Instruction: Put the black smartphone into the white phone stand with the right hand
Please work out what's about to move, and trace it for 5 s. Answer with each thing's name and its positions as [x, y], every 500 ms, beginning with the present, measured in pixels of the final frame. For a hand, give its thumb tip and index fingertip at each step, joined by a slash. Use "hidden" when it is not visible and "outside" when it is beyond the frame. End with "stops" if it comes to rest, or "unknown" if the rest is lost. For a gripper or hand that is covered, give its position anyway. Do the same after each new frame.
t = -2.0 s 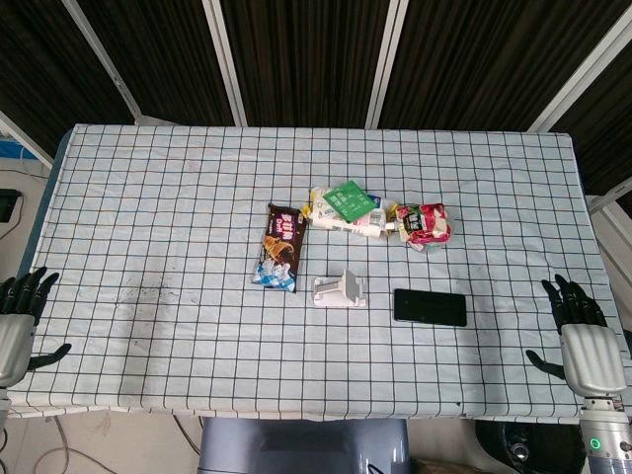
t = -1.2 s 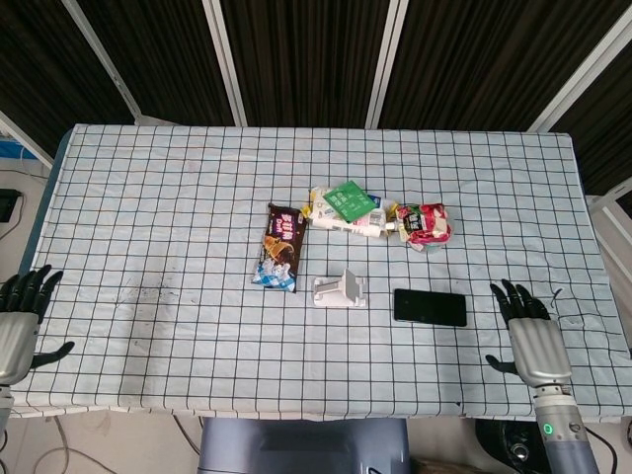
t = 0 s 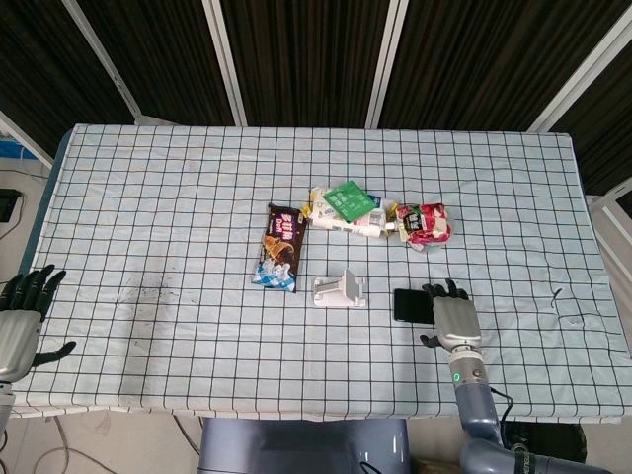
black smartphone: [430, 307] [430, 307] [430, 307] [430, 307] [430, 307] [430, 306] [429, 306] [430, 304] [436, 287] [419, 267] [386, 264]
right robot hand: [422, 337]/[424, 286] [421, 333]/[425, 284] [423, 325]/[424, 284] [423, 328]/[424, 287] [424, 324]/[425, 287] [423, 323]/[425, 286] [422, 323]/[425, 286] [423, 321]/[427, 283] [429, 305]/[436, 269] [410, 286]/[423, 248] [379, 283]/[385, 247]

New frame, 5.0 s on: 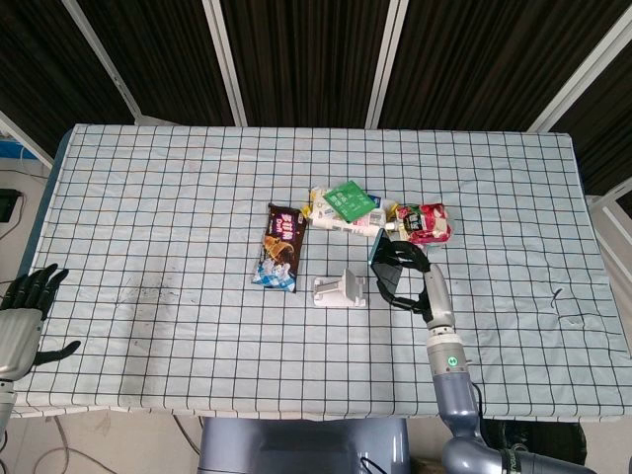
black smartphone: [386, 264] [371, 268] [368, 264] [361, 264] [355, 267] [355, 269] [356, 272] [357, 274] stops
right robot hand: [379, 283]/[385, 247] [371, 291]/[374, 253] [367, 286]/[371, 248] [360, 285]/[365, 247] [355, 287]/[360, 251] [355, 289]/[360, 252] [356, 292]/[361, 255] [357, 293]/[361, 257] stops

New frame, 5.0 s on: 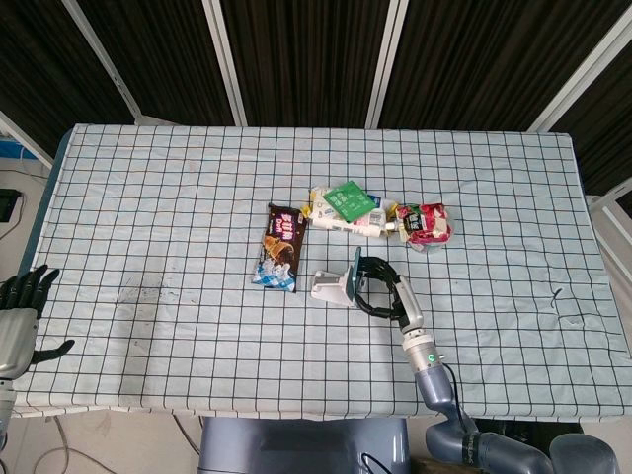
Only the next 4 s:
right robot hand: [355, 295]/[359, 261] [351, 298]/[357, 264] [351, 298]/[357, 263] [352, 299]/[357, 264] [352, 299]/[359, 259] [353, 300]/[373, 266] [371, 300]/[397, 260] [434, 297]/[463, 248] [512, 340]/[525, 268]

